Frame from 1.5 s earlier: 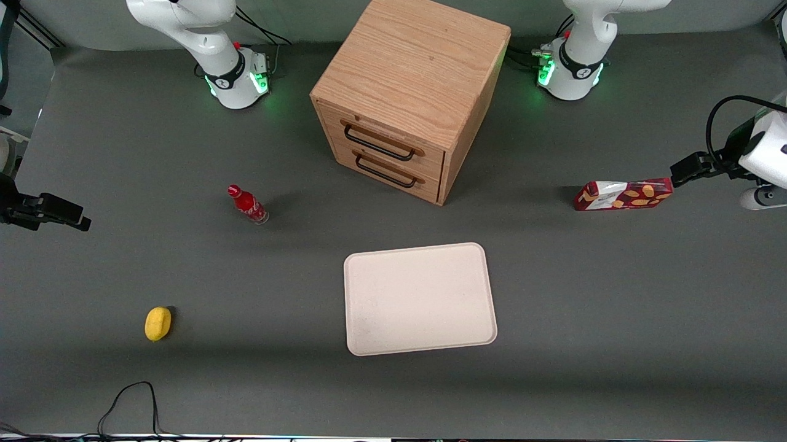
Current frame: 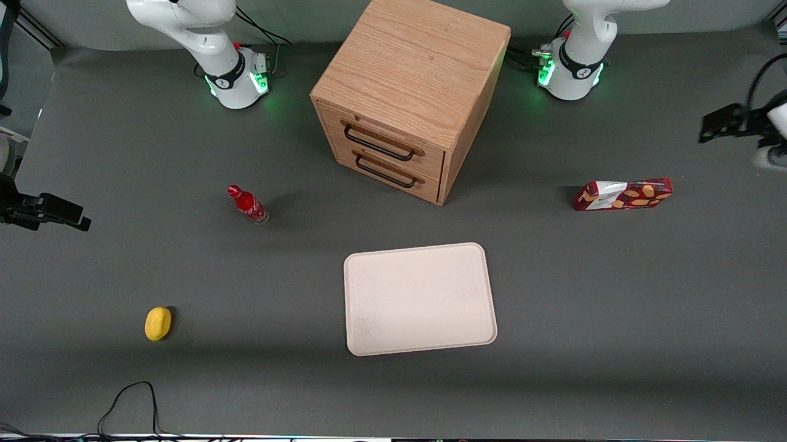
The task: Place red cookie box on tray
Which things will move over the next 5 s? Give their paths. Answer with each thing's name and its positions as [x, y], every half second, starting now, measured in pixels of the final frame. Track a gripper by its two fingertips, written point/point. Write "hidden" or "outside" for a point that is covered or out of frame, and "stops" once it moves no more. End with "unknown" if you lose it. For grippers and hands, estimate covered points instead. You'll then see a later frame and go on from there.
red cookie box: [623, 194] [623, 194] [623, 194] [623, 194] [623, 194] [623, 194] [623, 194] [623, 194] [629, 192] [647, 185] [678, 170]
gripper: [702, 138]/[757, 146] [761, 112]/outside [716, 111]/[747, 145] [664, 137]/[676, 169] [648, 163]/[658, 194] [634, 173]/[644, 202] [628, 177]/[637, 205] [628, 187]/[632, 198] [630, 191]/[631, 195] [656, 181]/[657, 186] [702, 156]/[705, 162]

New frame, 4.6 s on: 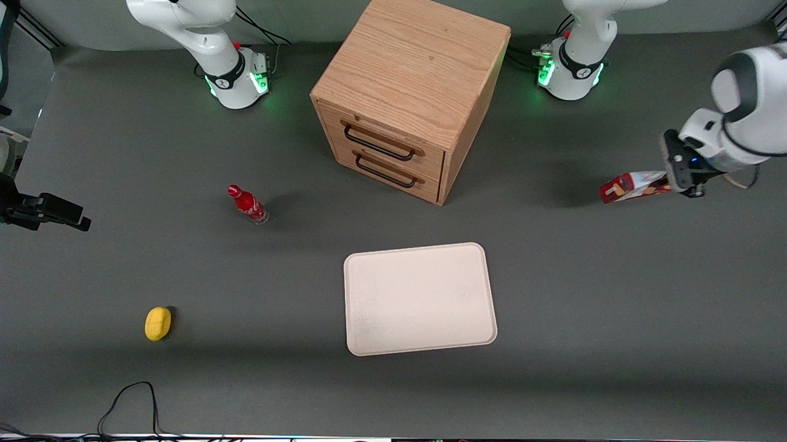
red cookie box: [649, 184] [681, 168] [655, 185] [585, 226] [515, 267] [479, 297] [477, 298] stops
gripper: [662, 178]/[664, 183] [703, 156]/[706, 161] [678, 165]/[682, 170] [587, 208]/[592, 212] [488, 262]/[494, 263] [470, 291]/[475, 290] [470, 291]/[474, 291] [467, 291]/[472, 290] [459, 293]/[488, 290] [503, 266]/[545, 263] [595, 197]/[642, 192]

